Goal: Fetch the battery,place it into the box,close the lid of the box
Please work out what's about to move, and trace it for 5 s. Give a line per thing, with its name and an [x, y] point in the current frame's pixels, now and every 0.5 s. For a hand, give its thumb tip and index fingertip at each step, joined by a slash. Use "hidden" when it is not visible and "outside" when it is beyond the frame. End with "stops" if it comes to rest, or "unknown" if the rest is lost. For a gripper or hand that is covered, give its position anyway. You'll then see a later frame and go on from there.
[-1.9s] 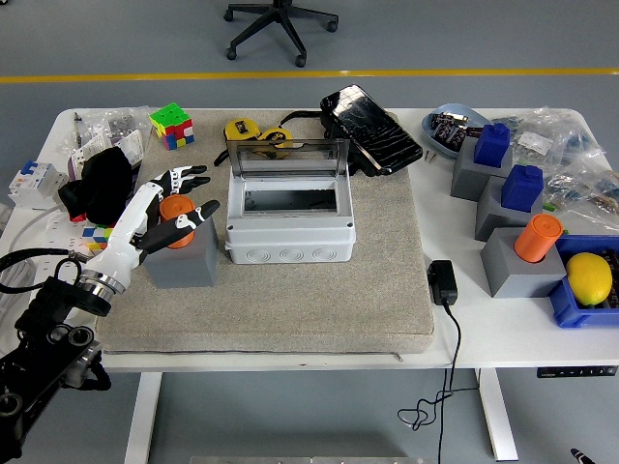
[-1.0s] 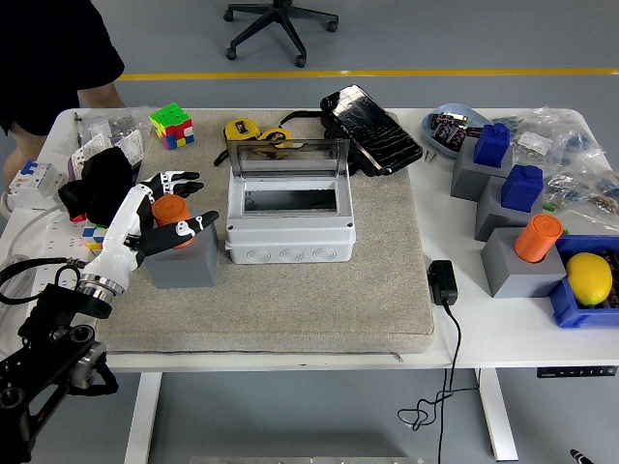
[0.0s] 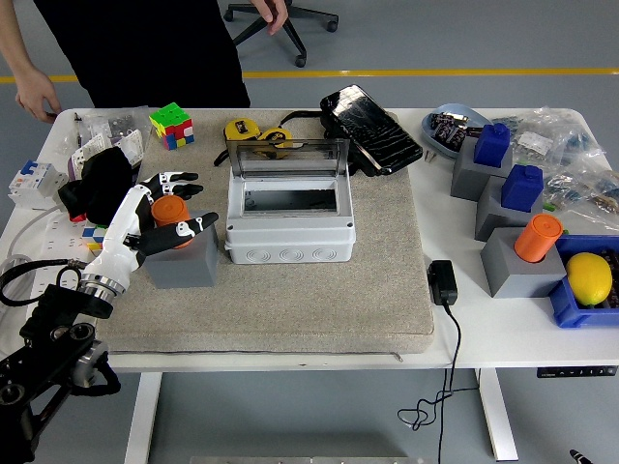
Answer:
orange cylindrical battery: [173, 221] [177, 222] [178, 221] [183, 213] [196, 183] [261, 173] [289, 203] [302, 210] [305, 214] [293, 229] hidden
white plastic box: [290, 206] [290, 206] [290, 206] [290, 207] [290, 217] [289, 228] stops
tinted transparent box lid: [288, 158] [288, 158] [288, 158] [288, 159] [288, 168] [287, 180] stops
left robot hand: [217, 216]/[197, 176] [221, 220]/[204, 189] [213, 202]/[200, 196] [212, 186]/[199, 195] [232, 163]/[220, 171] [297, 175]/[288, 174] [317, 212]/[313, 195] [327, 217]/[323, 199] [337, 223]/[333, 196] [352, 240]/[340, 189] [348, 197]/[328, 150]
human hand (bare wrist) on the left: [58, 111]/[53, 122] [94, 95]/[91, 102] [121, 74]/[118, 80] [114, 76]/[111, 83] [120, 79]/[117, 86] [122, 78]/[119, 84] [123, 79]/[121, 86] stops
human hand (with watch and bracelet) on the right: [269, 20]/[271, 33] [267, 90]/[272, 105] [261, 130]/[271, 148] [261, 145]/[274, 164] [262, 152]/[274, 171] [262, 154]/[274, 174] [261, 153]/[273, 173] [261, 153]/[273, 172] [260, 152]/[272, 170] [260, 151]/[273, 169] [262, 149]/[281, 167]

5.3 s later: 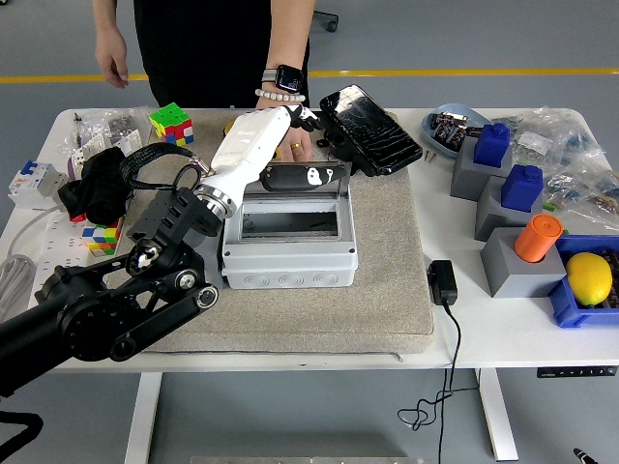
tinted transparent box lid: [287, 180] [288, 183] [290, 199] [289, 217] stops
left robot hand: [345, 171]/[321, 128] [325, 191]/[299, 153] [330, 209]/[303, 179] [320, 178]/[296, 155] [193, 69]/[192, 61] [49, 27]/[72, 28] [13, 25]/[39, 27] [12, 25]/[39, 27] [6, 22]/[34, 24] [2, 18]/[31, 20] [2, 16]/[33, 19]
human hand (bare wrist) on the left: [127, 79]/[125, 88] [132, 77]/[130, 84] [150, 63]/[146, 68] [153, 39]/[150, 44] outside outside outside outside outside outside outside
human hand (with watch and bracelet) on the right: [263, 148]/[285, 165] [261, 150]/[285, 171] [260, 157]/[286, 183] [208, 135]/[234, 152] [82, 77]/[85, 86] outside outside outside outside outside outside

